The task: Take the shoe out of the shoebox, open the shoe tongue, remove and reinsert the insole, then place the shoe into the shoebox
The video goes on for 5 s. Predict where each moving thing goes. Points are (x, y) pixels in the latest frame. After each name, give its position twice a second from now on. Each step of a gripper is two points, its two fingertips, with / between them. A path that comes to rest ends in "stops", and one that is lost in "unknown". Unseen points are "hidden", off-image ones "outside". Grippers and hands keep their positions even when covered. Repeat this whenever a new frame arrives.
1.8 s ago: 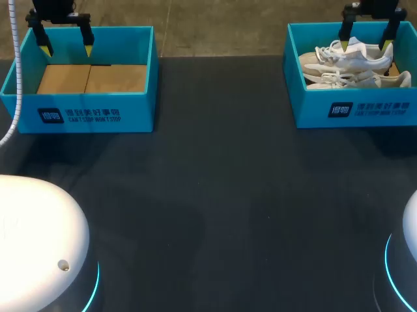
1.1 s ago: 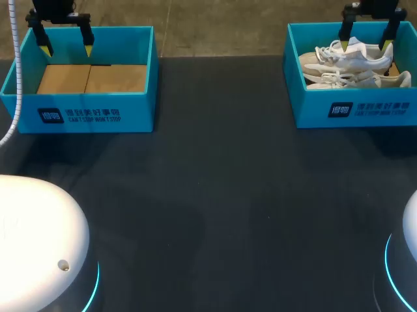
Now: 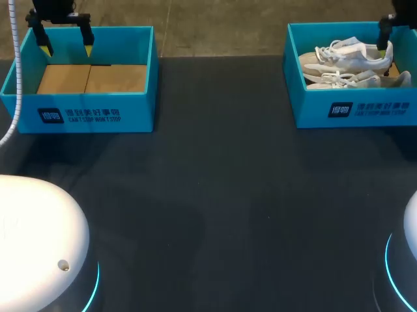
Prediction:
white sneaker: (354, 93) (354, 93) (354, 93) (354, 93) (354, 93) (354, 93) (356, 89) (361, 70) (367, 52) (370, 37) (361, 39)
robot's right gripper: (384, 58)/outside (387, 72)/outside (391, 73)/outside (387, 80)/outside (388, 88)/outside (393, 92)/(410, 91) (402, 91)/(407, 90) (416, 72)/outside outside outside outside

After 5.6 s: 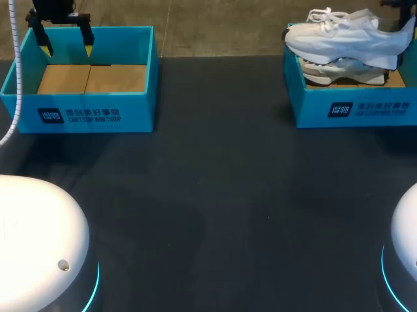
white sneaker: (350, 40) (319, 56) (283, 81) (258, 109) (233, 137) (223, 151) (225, 161) (226, 178) (232, 192) stops
robot's right gripper: (409, 38)/(413, 38) (380, 55)/(384, 55) (349, 79)/(353, 78) (315, 113)/(319, 112) (294, 136)/(298, 135) (292, 137)/(296, 136) (291, 145)/(295, 144) (290, 168)/(294, 167) (293, 182)/(297, 181) (287, 186)/(301, 184) (268, 172)/(302, 160)

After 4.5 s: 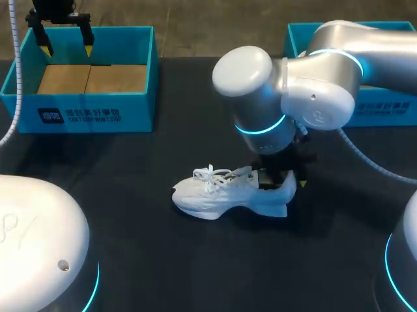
robot's right gripper: (287, 186)/(301, 184) (268, 172)/(302, 160) (263, 151)/(291, 129) (270, 157)/(283, 127) (275, 158)/(283, 129) (295, 168)/(296, 137) (305, 185)/(303, 154) (305, 192)/(304, 162) (302, 196)/(300, 168) (291, 199)/(290, 173) (278, 205)/(279, 178)

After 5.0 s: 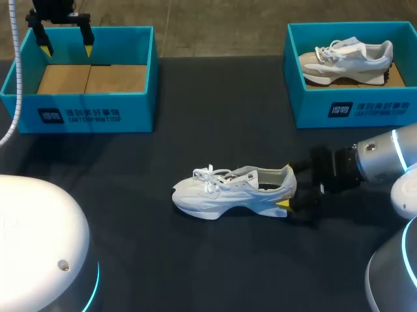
robot's left gripper: (53, 54)/(87, 54) (53, 54)/(87, 54) (53, 54)/(87, 54) (53, 54)/(87, 54) (53, 54)/(87, 54) (53, 62)/(88, 59) (58, 81)/(95, 76) (88, 106)/(126, 102) (129, 129)/(168, 126) (163, 138)/(202, 140) (192, 147)/(229, 151)

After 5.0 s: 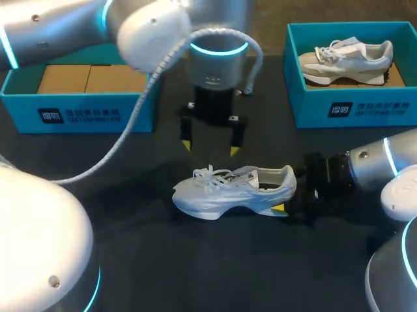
robot's left gripper: (192, 147)/(229, 151) (214, 155)/(250, 160) (230, 161)/(264, 169) (230, 168)/(263, 180) (222, 171)/(253, 182) (222, 168)/(237, 172) (222, 173)/(237, 177) (228, 175)/(230, 175) (205, 167)/(206, 167) (187, 175)/(189, 176) (173, 187)/(181, 188)

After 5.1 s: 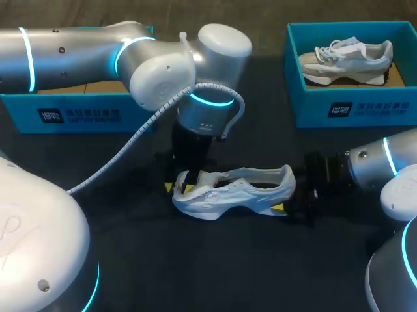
robot's left gripper: (170, 189)/(182, 189) (164, 174)/(198, 179) (177, 151)/(210, 166) (193, 139)/(207, 155) (208, 151)/(208, 151) (205, 151)/(205, 152) (220, 162)/(220, 163) (243, 171)/(243, 171) (252, 174)/(252, 175) (254, 185)/(254, 185) (248, 192)/(248, 193)

